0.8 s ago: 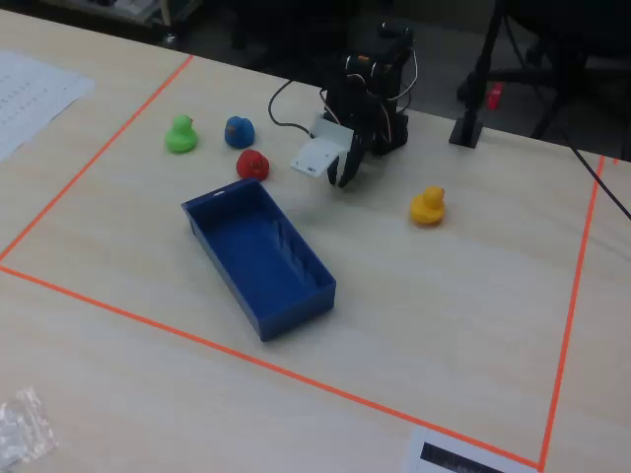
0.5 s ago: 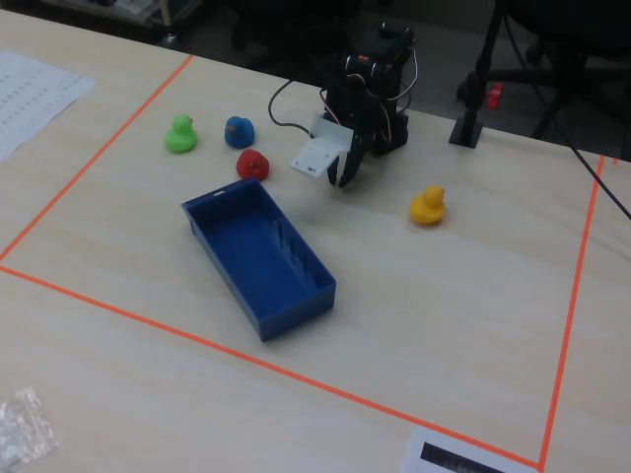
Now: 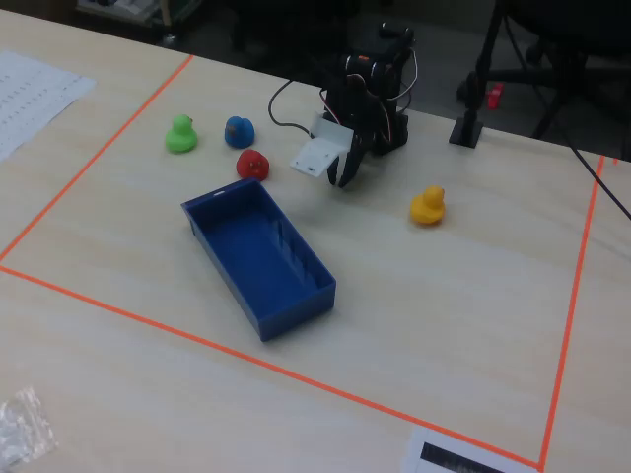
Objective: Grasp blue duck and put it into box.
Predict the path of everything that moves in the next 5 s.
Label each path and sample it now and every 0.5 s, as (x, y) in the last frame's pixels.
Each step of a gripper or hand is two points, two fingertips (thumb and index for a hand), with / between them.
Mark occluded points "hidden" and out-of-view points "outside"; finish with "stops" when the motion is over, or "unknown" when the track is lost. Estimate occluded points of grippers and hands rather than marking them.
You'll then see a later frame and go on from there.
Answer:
black robot gripper: (333, 184)/(341, 187) (333, 184)/(341, 187) (311, 173)/(320, 179) (289, 161)/(298, 171) (267, 150)/(277, 163) (217, 103)/(215, 119) (197, 80)/(188, 99) (216, 93)/(209, 114) (224, 102)/(218, 125) (231, 112)/(227, 136) (234, 120)/(232, 141)

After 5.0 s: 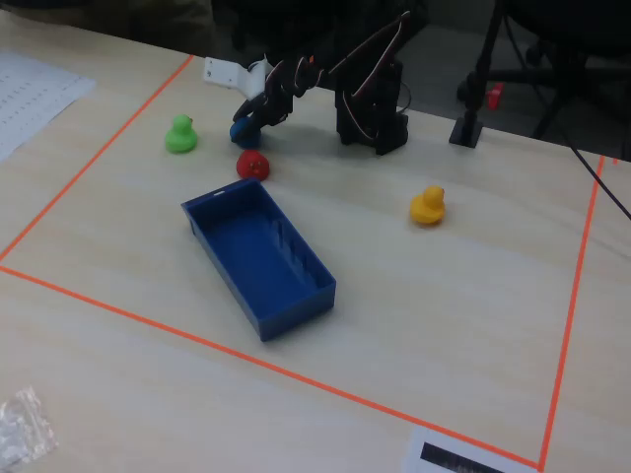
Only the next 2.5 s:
blue duck: (246, 133) (248, 127) (231, 106) (266, 184) (259, 220) (252, 257)
black robot gripper: (234, 120)/(232, 141) (238, 119)/(235, 132) (217, 101)/(219, 109) (250, 181)/(257, 187) (285, 182)/(292, 187) (319, 183)/(326, 186)
human hand on the left: outside outside (78, 7)/(86, 2) (90, 15)/(102, 4) (88, 22)/(100, 13) (87, 30)/(98, 21)
human hand on the right: outside outside outside (183, 12)/(200, 20) (192, 12)/(207, 20) (200, 13)/(214, 20)

